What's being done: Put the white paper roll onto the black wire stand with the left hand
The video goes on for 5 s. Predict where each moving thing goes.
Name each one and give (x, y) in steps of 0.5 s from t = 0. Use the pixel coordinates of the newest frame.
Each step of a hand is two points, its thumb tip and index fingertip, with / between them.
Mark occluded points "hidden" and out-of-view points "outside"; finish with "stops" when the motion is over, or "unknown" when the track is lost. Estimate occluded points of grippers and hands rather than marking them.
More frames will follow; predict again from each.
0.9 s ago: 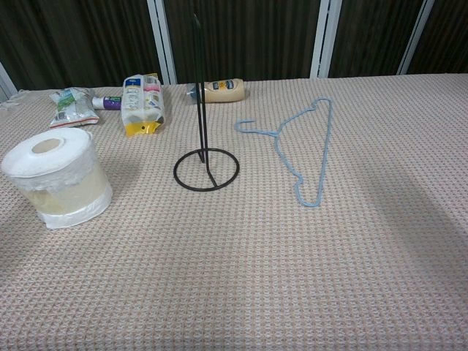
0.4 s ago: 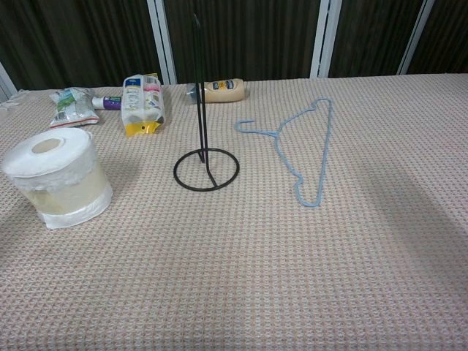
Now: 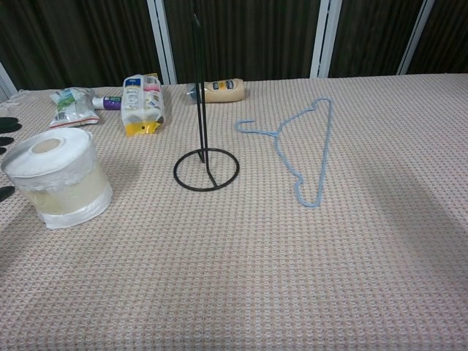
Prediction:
white paper roll: (60, 178) (62, 177) (64, 157) (40, 47) hidden hidden (195, 0) (198, 9) (200, 63) (205, 139) (205, 145)
left robot hand: (14, 189)/(18, 120) (43, 184)/(39, 127) (54, 155)/(52, 110) outside outside outside outside outside (194, 3)/(189, 0) (168, 18)/(157, 1) (131, 44)/(106, 4)

